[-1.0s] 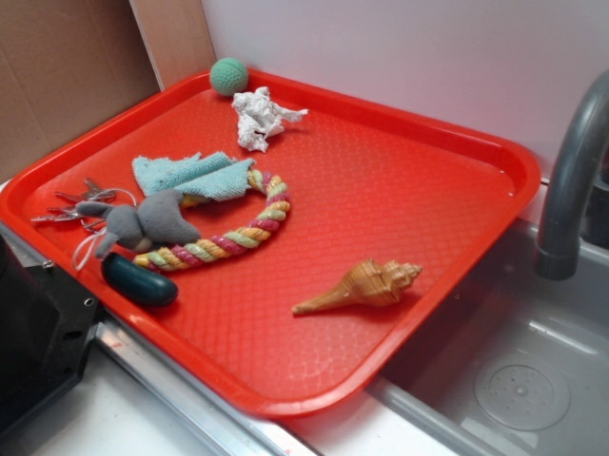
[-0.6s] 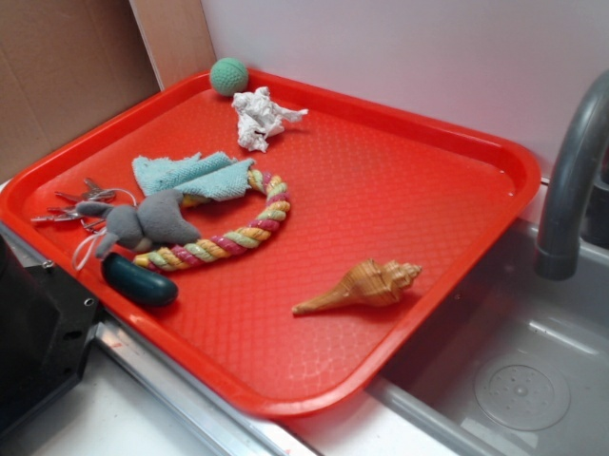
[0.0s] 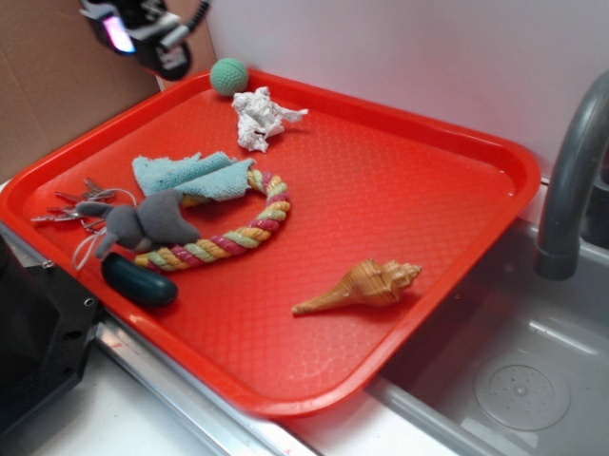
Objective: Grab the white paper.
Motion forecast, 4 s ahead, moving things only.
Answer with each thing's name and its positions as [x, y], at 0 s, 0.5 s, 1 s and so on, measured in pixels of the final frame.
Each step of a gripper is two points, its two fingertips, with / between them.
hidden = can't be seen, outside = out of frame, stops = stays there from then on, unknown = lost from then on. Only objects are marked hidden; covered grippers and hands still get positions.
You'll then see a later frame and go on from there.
crumpled white paper: [262, 118] [262, 118] [262, 118] [262, 118] [269, 119] [246, 118] [223, 79] [215, 2] hidden
robot's right gripper: [137, 47]/[176, 63] [193, 49]/[233, 69] [189, 58]/[237, 68] [206, 87]/[254, 103] [234, 103]/[279, 120] [231, 104]/[257, 113] [198, 54]/[217, 60] outside outside

